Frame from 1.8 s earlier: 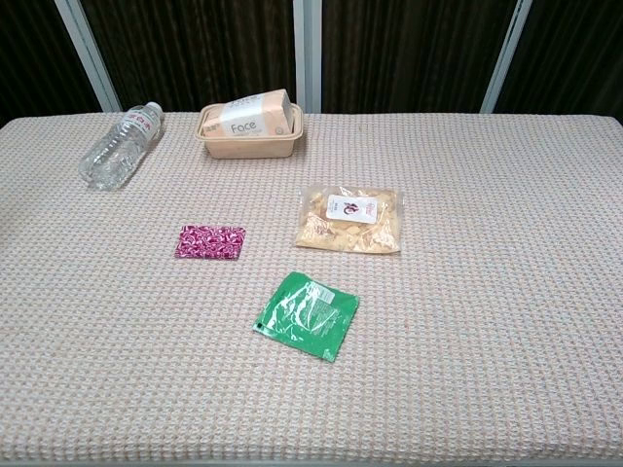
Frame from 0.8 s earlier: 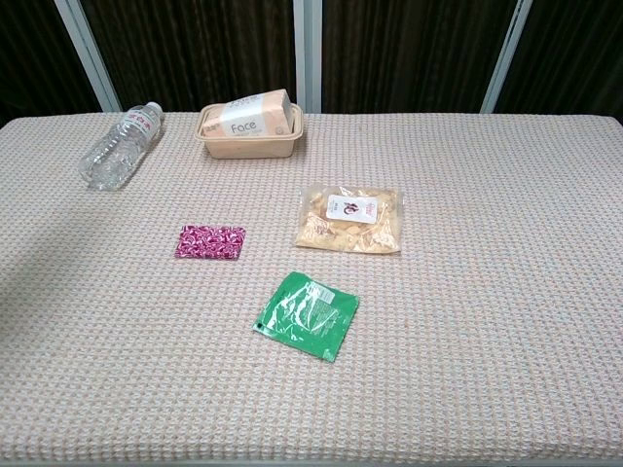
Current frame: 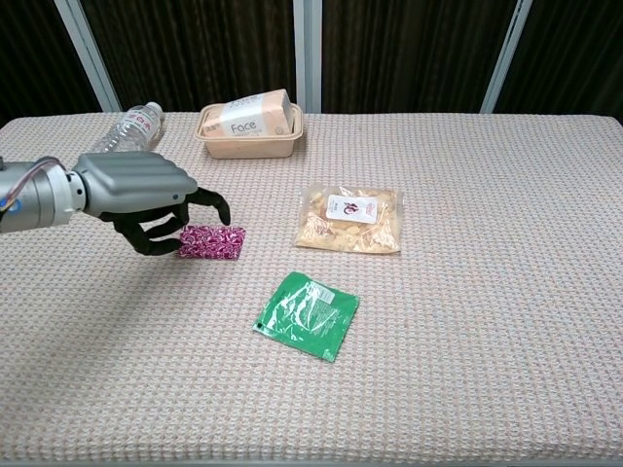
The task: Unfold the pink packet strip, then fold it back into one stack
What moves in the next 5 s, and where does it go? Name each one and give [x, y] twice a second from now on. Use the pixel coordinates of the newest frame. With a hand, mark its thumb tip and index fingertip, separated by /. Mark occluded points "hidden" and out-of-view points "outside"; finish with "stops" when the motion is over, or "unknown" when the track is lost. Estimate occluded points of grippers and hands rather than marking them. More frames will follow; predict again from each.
pink patterned packet: [210, 242] [207, 242] [176, 242] [169, 241] [161, 242] [124, 246] [115, 246] [89, 247] [68, 248] stops
pink patterned packet: [210, 242] [210, 242] [199, 242] [196, 242] [185, 244] [148, 248] [139, 249] stops
grey and black robot hand: [180, 244]/[227, 223] [168, 261]/[212, 243] [108, 260]/[156, 244] [145, 247]/[191, 228] [154, 262]/[198, 245] [114, 266]/[161, 250] [97, 258]/[144, 238] [67, 264]/[115, 245] [41, 264]/[90, 246] [56, 243]/[103, 219] [137, 246]/[174, 211]

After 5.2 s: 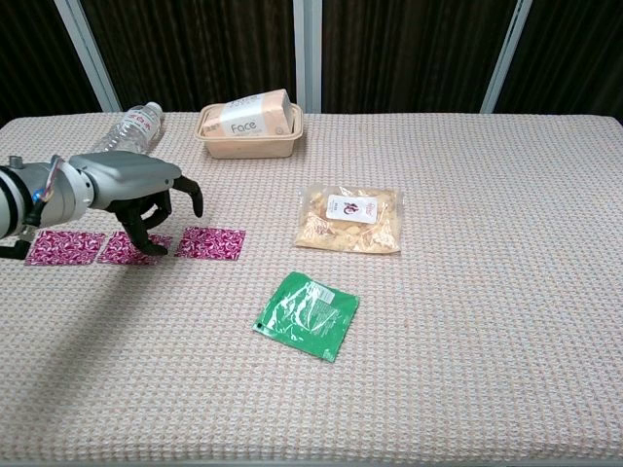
pink patterned packet: [210, 243] [210, 243] [211, 243] [211, 244] [209, 242] [164, 206] [74, 233] [58, 243] [60, 246] stops
grey and black robot hand: [166, 252]/[199, 216] [185, 258]/[214, 221] [189, 260]/[215, 224] [191, 262]/[213, 229] [187, 256]/[208, 225] [139, 224]/[161, 189] [47, 251]/[71, 215] [31, 261]/[56, 226] [33, 264]/[60, 229] [41, 266]/[70, 227] [64, 267]/[95, 224]

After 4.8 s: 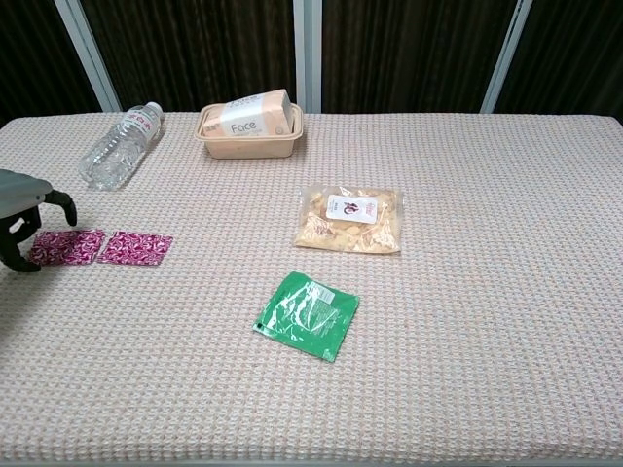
pink patterned packet: [135, 248] [135, 248] [135, 248] [135, 248] [134, 249] [133, 237] [113, 224] [63, 239] [66, 245] stops
grey and black robot hand: [40, 269]/[73, 225] [99, 264]/[128, 223] [122, 266]/[148, 228] [123, 267]/[145, 232] [123, 267]/[144, 233] [120, 255]/[141, 221] [98, 239]/[117, 207] [45, 255]/[63, 222] [50, 260]/[66, 228] [52, 263]/[75, 225] [30, 212]/[53, 157]

